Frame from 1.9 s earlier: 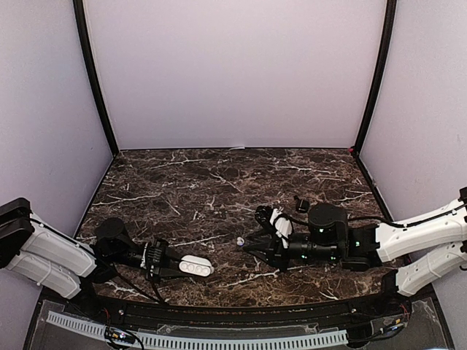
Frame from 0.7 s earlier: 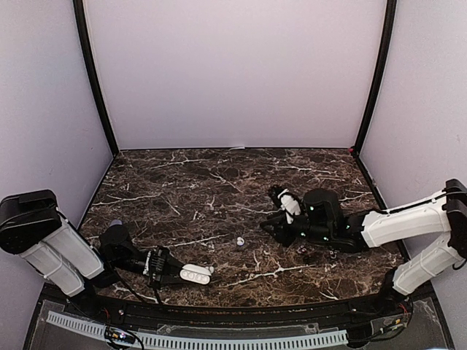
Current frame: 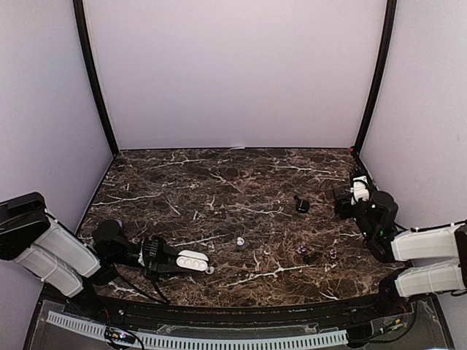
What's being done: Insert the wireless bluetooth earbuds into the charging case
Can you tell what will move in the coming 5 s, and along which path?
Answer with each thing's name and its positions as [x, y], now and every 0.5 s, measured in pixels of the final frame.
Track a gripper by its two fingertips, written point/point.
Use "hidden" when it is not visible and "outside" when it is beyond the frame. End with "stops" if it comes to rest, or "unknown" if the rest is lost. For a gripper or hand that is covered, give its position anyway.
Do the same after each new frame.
white charging case: [193, 260] [192, 259] [192, 257] [193, 256] [193, 254] [193, 253] [193, 252] [193, 252] [193, 251] stops
robot's left gripper: [194, 260]/[193, 270] [194, 259]/[192, 269] [194, 258]/[193, 268] [194, 256]/[193, 266] [194, 254]/[193, 264] [194, 254]/[193, 263] [193, 252]/[193, 261] [194, 252]/[193, 261] [194, 251]/[193, 261] [194, 251]/[193, 260] [193, 248]/[193, 257]
robot's right gripper: [334, 189]/[354, 184] [340, 188]/[360, 184] [339, 187]/[359, 182] [342, 187]/[361, 182] [346, 184]/[364, 181] [343, 184]/[368, 180] [344, 184]/[369, 181] [351, 172]/[377, 174] [331, 192]/[347, 198] [288, 223]/[301, 224] [245, 238]/[257, 235]

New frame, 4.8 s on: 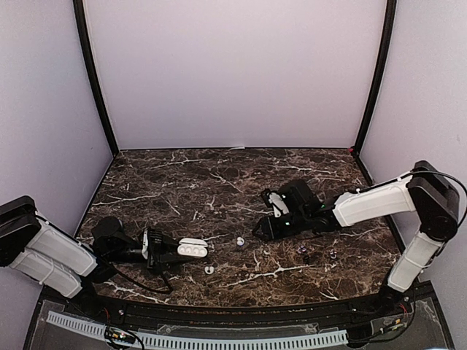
white charging case: [193, 247] [193, 247] [193, 247] [193, 247] [193, 248] [191, 254] [188, 268] [193, 264] [196, 258] stops
white earbud: [240, 241] [240, 241] hidden hidden [236, 239] [239, 231] [234, 225] [215, 241] [187, 256] stops
robot's left gripper: [193, 248]/[193, 258] [193, 247]/[193, 257] [193, 248]/[193, 258] [193, 248]/[193, 257] [193, 247]/[193, 257] [193, 254]/[192, 264] [190, 268]/[187, 278] [195, 263]/[192, 273] [198, 258]/[196, 267] stops
robot's right gripper: [254, 233]/[266, 230] [242, 241]/[252, 237] [236, 241]/[246, 237] [235, 241]/[240, 239] [236, 241]/[237, 241] [244, 233]/[244, 232] [239, 225]/[240, 224] [219, 241]/[220, 241] [191, 258]/[191, 257] [196, 262]/[196, 262] [195, 260]/[195, 259]

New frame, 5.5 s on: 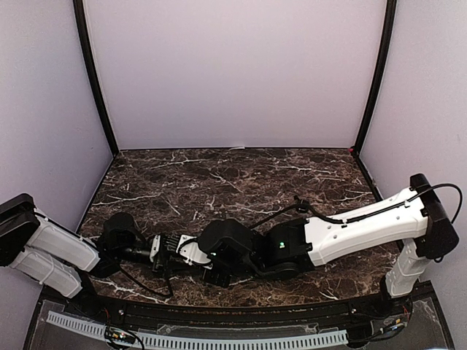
white charging case: [196, 257] [195, 248] [188, 232] [177, 219] [176, 220] [174, 220] stops
white earbud: hidden [188, 247] [182, 234] [172, 223] [170, 223] stops
robot's left gripper: [198, 258]/[197, 267] [198, 252]/[197, 262] [187, 234]/[189, 242] [177, 222]/[180, 229] [175, 223]/[179, 231] [173, 221]/[177, 229] stops
robot's right gripper: [194, 263]/[196, 255] [203, 256]/[207, 245] [228, 273]/[232, 264] [222, 291]/[223, 282] [214, 282]/[214, 274] [213, 276]/[214, 265] [210, 276]/[210, 266] [209, 274]/[210, 265] [205, 268]/[206, 264] [211, 263]/[211, 263] [209, 258]/[210, 256]

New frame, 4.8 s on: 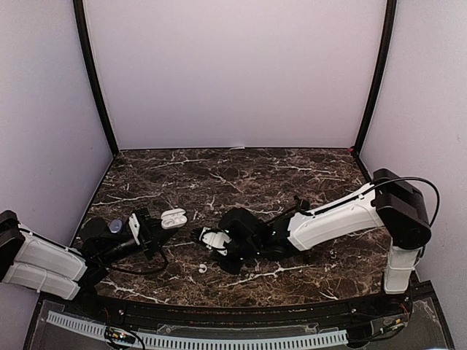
white charging case: [174, 219] [171, 214] [169, 212] [167, 210] [168, 211] [168, 212] [168, 212] [168, 212] [168, 212] [168, 212] [173, 221]
white earbud: [169, 222] [166, 219] [164, 216] [163, 215] [163, 216] [163, 217] [163, 217] [163, 217] [163, 217] [163, 217] [168, 225]
robot's left gripper: [172, 220]/[176, 228] [170, 216]/[174, 224] [166, 211]/[170, 218] [166, 212]/[171, 219] [166, 214]/[171, 221] [167, 214]/[171, 222] stops
robot's right gripper: [211, 258]/[212, 257] [211, 261]/[213, 260] [206, 264]/[211, 263] [203, 264]/[209, 263] [200, 267]/[207, 266] [199, 269]/[207, 268] [205, 269]/[212, 267] [203, 269]/[211, 267] [199, 268]/[207, 267] [198, 268]/[199, 268] [206, 261]/[206, 261]

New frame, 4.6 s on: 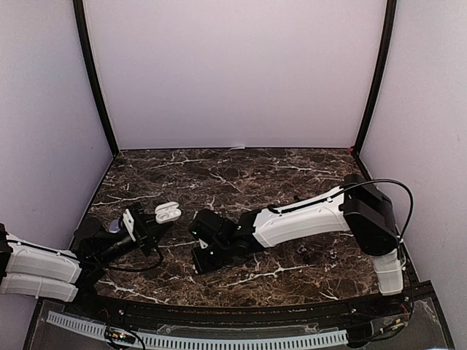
white charging case: [168, 212] [174, 223] [181, 233] [186, 242] [188, 243] [190, 245] stops
white earbud: [163, 217] [169, 226] [175, 236] [180, 244] [182, 245] [183, 246] stops
white earbud: [197, 268] [208, 261] [218, 253] [225, 247] [212, 248] [199, 248] hidden hidden [197, 250] stops
robot's left gripper: [167, 215]/[171, 222] [170, 219]/[174, 226] [180, 235]/[182, 243] [188, 245]/[188, 254] [190, 247]/[190, 256] stops
robot's right gripper: [197, 268]/[198, 268] [208, 257]/[208, 257] [232, 242]/[233, 242] [225, 248]/[225, 248] [208, 252]/[208, 252] [204, 250]/[204, 249] [201, 250]/[201, 250] [200, 253]/[200, 248] [202, 253]/[203, 247] [220, 240]/[222, 234] [209, 254]/[209, 254]

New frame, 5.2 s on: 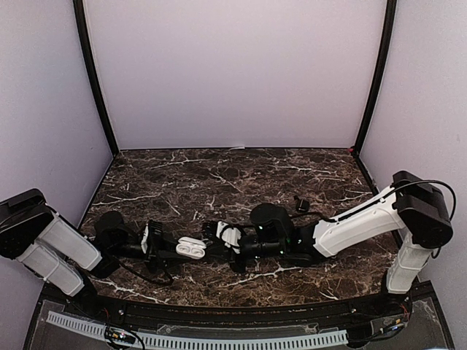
white charging case: [191, 248] [193, 244] [195, 247] [197, 243] [202, 233] [211, 220] [219, 216] [211, 207] [206, 201] stops
robot's left gripper: [192, 250]/[190, 258] [194, 246]/[193, 255] [196, 246]/[195, 255] [196, 247]/[195, 255] [202, 237]/[202, 244] [209, 223]/[212, 226] [216, 221]/[220, 221] [208, 213]/[212, 210] [203, 208]/[207, 204] [196, 210]/[208, 199] [167, 221]/[187, 212]
robot's right gripper: [204, 253]/[204, 253] [203, 248]/[203, 247] [209, 244]/[209, 244] [218, 241]/[219, 236] [242, 231]/[252, 212] [266, 186]/[291, 171] [273, 199]/[299, 188] stops

